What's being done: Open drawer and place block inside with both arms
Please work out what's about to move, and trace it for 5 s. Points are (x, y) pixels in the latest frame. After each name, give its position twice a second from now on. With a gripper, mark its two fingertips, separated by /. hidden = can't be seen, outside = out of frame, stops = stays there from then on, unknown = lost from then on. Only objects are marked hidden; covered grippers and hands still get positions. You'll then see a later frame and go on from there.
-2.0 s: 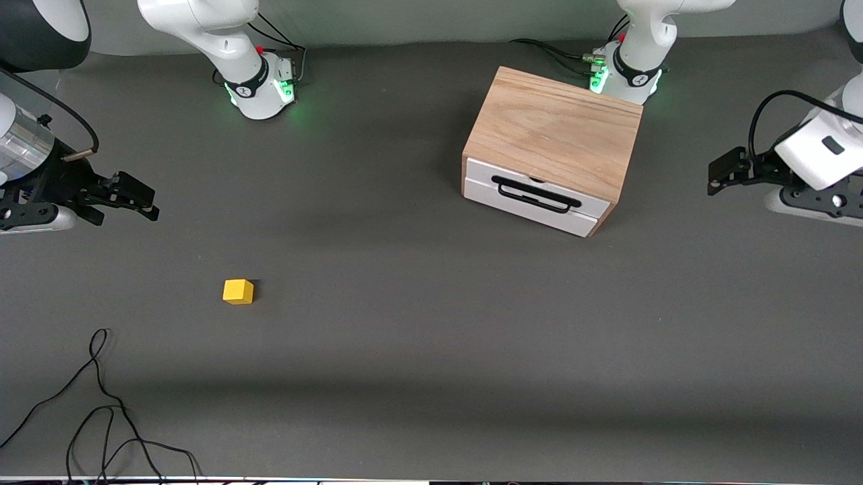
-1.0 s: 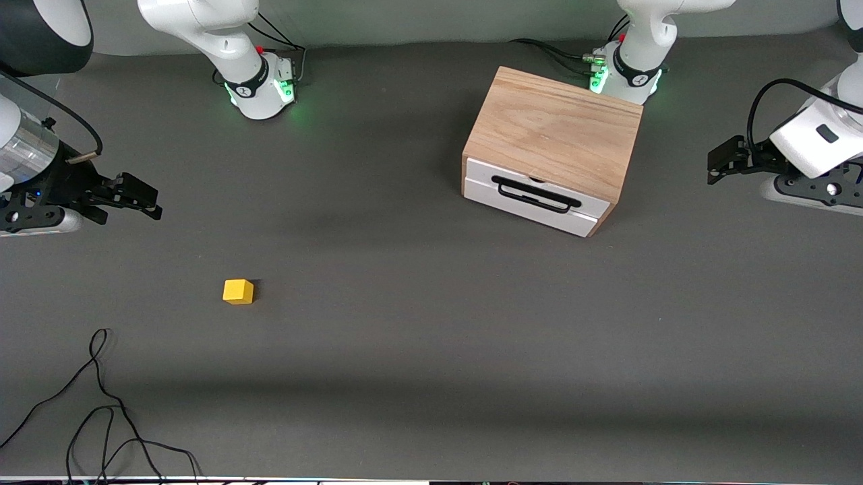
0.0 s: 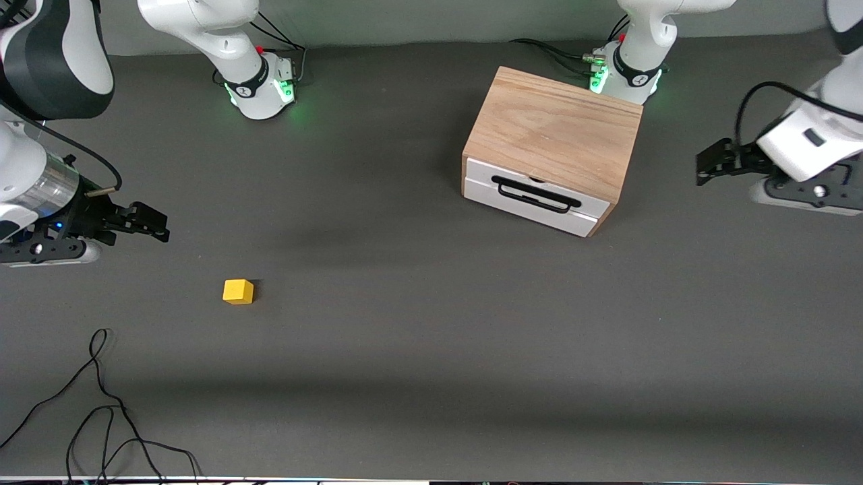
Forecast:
yellow block: (239, 291) (239, 291) (239, 291) (239, 291) (239, 291) (239, 291) (239, 291) (236, 292) (233, 296) (220, 299) (205, 303)
robot's left gripper: (701, 181)/(757, 188) (599, 197)/(649, 190) (534, 221)/(571, 198) (525, 230)/(550, 199) (522, 228)/(542, 196) (523, 231)/(540, 199) (522, 238)/(539, 205) (519, 250)/(535, 217) (516, 255)/(533, 222) stops
robot's right gripper: (116, 240)/(165, 238) (136, 256)/(181, 254) (156, 279)/(198, 278) (192, 297)/(229, 295) (210, 298)/(245, 295) (216, 294)/(250, 291) (216, 294)/(250, 291) (224, 294)/(248, 292) (224, 298)/(244, 297) (202, 305)/(224, 303) (184, 309)/(208, 308)

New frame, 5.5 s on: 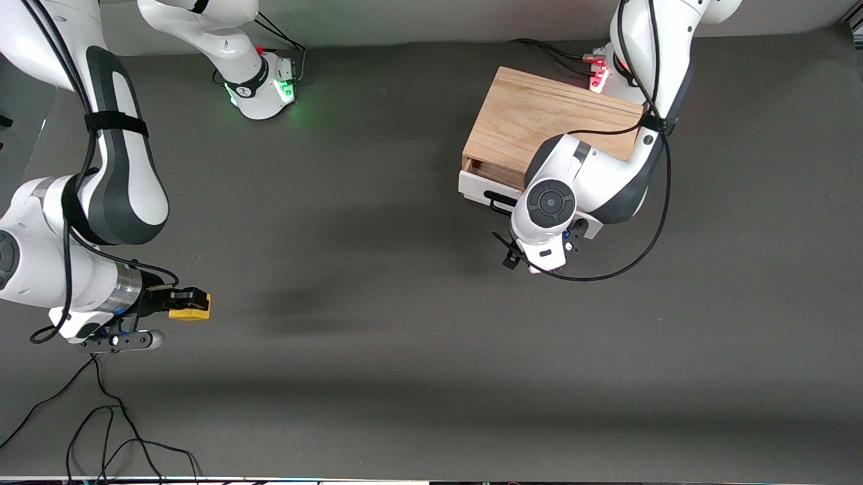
yellow block: (190, 306) (196, 304) (200, 304) (205, 304) (209, 303) (209, 303) (209, 303) (209, 303) (211, 303) stops
robot's left gripper: (514, 257)/(531, 224) (514, 256)/(531, 223) (514, 258)/(531, 225) (514, 258)/(531, 225) (514, 258)/(531, 225) (513, 257)/(530, 224) (536, 266)/(561, 231) (537, 265)/(562, 231) (531, 267)/(557, 233) (526, 260)/(550, 230) (524, 256)/(547, 225)
robot's right gripper: (181, 308)/(205, 306) (187, 307)/(211, 305) (192, 307)/(216, 304) (194, 305)/(218, 303) (200, 305)/(225, 303) (201, 305)/(225, 303) (201, 305)/(225, 303) (201, 305)/(225, 303) (201, 305)/(225, 303) (207, 304)/(232, 302) (208, 304)/(232, 301)

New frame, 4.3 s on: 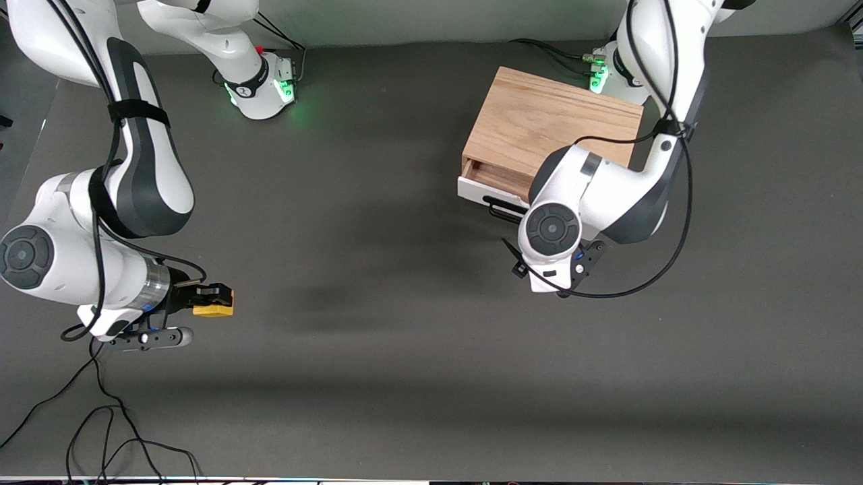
yellow block: (213, 303) (216, 302) (219, 302) (223, 302) (223, 303) (221, 304) (224, 303) (245, 301) (353, 254) (458, 208) (492, 187)
robot's left gripper: (528, 263)/(553, 231) (524, 258)/(548, 227) (524, 254)/(547, 223) (523, 254)/(546, 223) (521, 263)/(543, 232) (516, 277)/(539, 246) (514, 281)/(537, 250) (528, 263)/(554, 228) (584, 203)/(628, 175) (683, 190)/(740, 185) (685, 205)/(742, 208)
robot's right gripper: (204, 304)/(228, 302) (207, 304)/(232, 301) (212, 303)/(237, 301) (216, 302)/(240, 301) (213, 305)/(238, 303) (212, 306)/(237, 304) (213, 304)/(238, 304) (235, 302)/(260, 304) (343, 248)/(367, 257) (455, 198)/(478, 209) (480, 185)/(502, 194)

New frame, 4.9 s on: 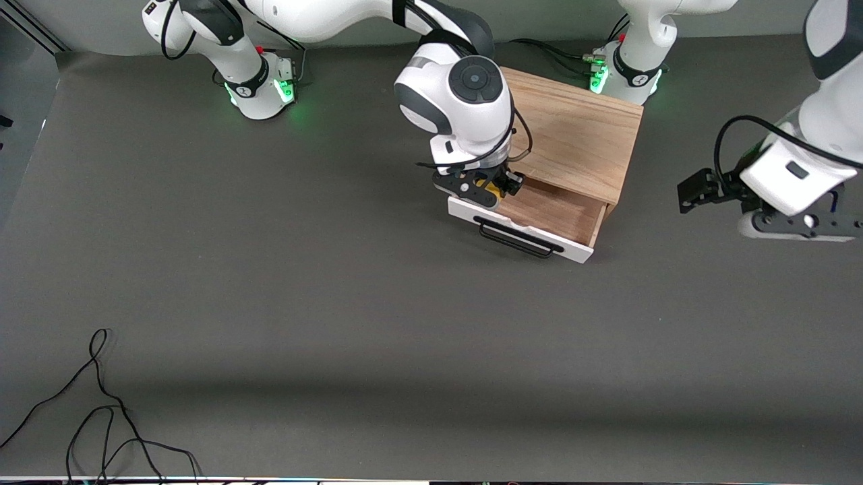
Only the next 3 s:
robot's left gripper: (685, 208)/(742, 210) (706, 199)/(764, 205) (708, 197)/(767, 203) (718, 195)/(780, 199) (716, 193)/(779, 197) (704, 193)/(765, 195) (704, 193)/(764, 194)
robot's right gripper: (481, 184)/(502, 194) (480, 187)/(500, 197) (479, 190)/(499, 199) (483, 190)/(505, 199) (479, 186)/(515, 201) (456, 194)/(497, 210) (302, 253)/(344, 269)

